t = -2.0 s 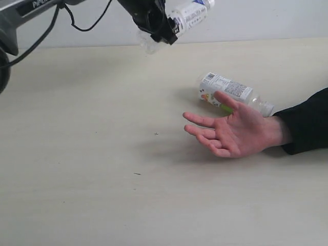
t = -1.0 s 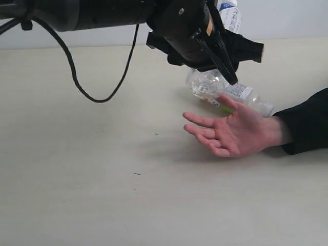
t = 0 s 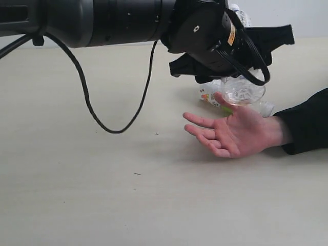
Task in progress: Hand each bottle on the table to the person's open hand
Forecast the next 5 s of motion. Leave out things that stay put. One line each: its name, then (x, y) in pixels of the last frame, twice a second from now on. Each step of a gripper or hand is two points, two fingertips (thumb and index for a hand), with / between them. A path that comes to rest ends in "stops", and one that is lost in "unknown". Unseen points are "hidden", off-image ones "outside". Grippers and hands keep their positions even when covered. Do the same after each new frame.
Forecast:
clear bottle with blue and white label: (239, 57) (249, 61) (232, 92) (230, 126) (231, 130) (231, 131) (229, 131) (227, 131) (232, 128) (264, 96) (309, 13)
person's hand: (215, 94)/(183, 114) (215, 95)/(183, 114) (215, 95)/(184, 116) (216, 96)/(186, 116) (217, 98)/(187, 118) (218, 99)/(189, 119) (219, 100)/(190, 120) (224, 103)/(193, 123) (231, 101)/(198, 124) (255, 72)/(224, 97) (295, 10)/(316, 16)
robot's left gripper: (223, 74)/(261, 64) (244, 84)/(280, 62) (221, 108)/(256, 92) (224, 143)/(255, 128) (232, 148)/(259, 129) (230, 149)/(257, 131) (221, 153)/(258, 130) (215, 135)/(254, 111) (207, 114)/(246, 89) (200, 108)/(201, 107) (189, 132)/(190, 132)

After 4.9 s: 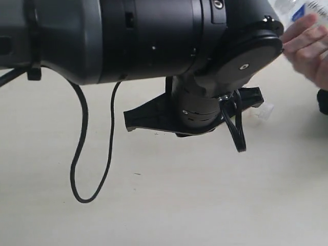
person's hand: (295, 10)/(316, 16) outside outside outside outside outside outside outside outside (215, 15)/(184, 23) (224, 0)/(195, 0)
robot's left gripper: (189, 131)/(190, 131) (185, 124)/(186, 124) (182, 82)/(182, 83) (205, 83)/(205, 83) (213, 90)/(213, 91) (167, 72)/(167, 72) (146, 31)/(146, 31) (144, 52)/(144, 53) (144, 54)/(144, 55) (144, 54)/(144, 54) (143, 46)/(143, 47)

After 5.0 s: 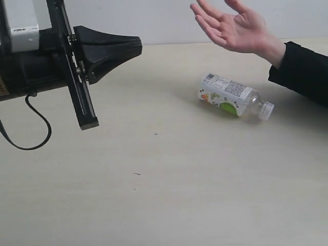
person's hand: (224, 0)/(195, 0) (230, 0)/(198, 0) (220, 1)/(189, 13) (209, 10)/(178, 19) (204, 12)/(175, 15) (201, 15)/(174, 13) (200, 16)/(174, 14) (200, 18)/(175, 14) (200, 18)/(176, 13) stops
robot's left gripper: (143, 46)/(143, 47) (155, 71)/(155, 72) (162, 77)/(162, 78) (133, 50)/(133, 50) (128, 81)/(128, 82) (203, 103)/(203, 103) (223, 94)/(222, 95) (233, 98)/(233, 98) (236, 92)/(236, 93) (240, 85)/(232, 104) (238, 85)/(228, 111)

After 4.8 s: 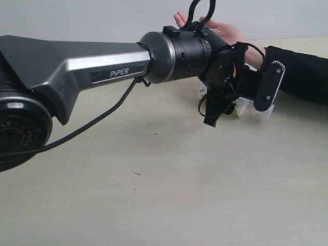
person's hand: (200, 18)/(178, 12) (199, 22)/(177, 14) (199, 23)/(177, 16) (199, 23)/(177, 16) (199, 24)/(177, 16) (199, 22)/(177, 16) (199, 22)/(177, 17) (199, 22)/(176, 17) (198, 23)/(176, 19) outside (198, 24)/(177, 19)
robot's left gripper: (239, 86)/(230, 109) (238, 85)/(228, 111) (245, 79)/(233, 115) (245, 78)/(236, 113) (267, 88)/(257, 126) (270, 89)/(258, 127) (277, 83)/(267, 122) (257, 84)/(250, 118) (250, 98)/(249, 99) (258, 101)/(257, 101) (238, 78)/(239, 78)

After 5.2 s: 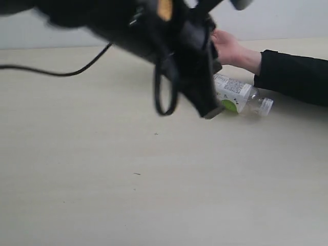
robot's left gripper: (216, 72)/(216, 72) (71, 108)/(71, 109) outside outside outside outside outside outside outside stops

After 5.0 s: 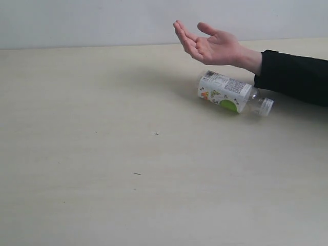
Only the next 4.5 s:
clear bottle with green and white butterfly label: (234, 93) (234, 93) (234, 93) (234, 93) (234, 93) (234, 94) (234, 96) (234, 98) (235, 99) (240, 109)
robot's right gripper: outside (317, 58)/(317, 57) (253, 75)/(253, 75) (240, 96)/(251, 74) (228, 104)/(242, 77) (229, 107)/(241, 79) (227, 114)/(239, 87) (227, 113)/(239, 87) (234, 116)/(245, 92) (242, 123)/(254, 98)

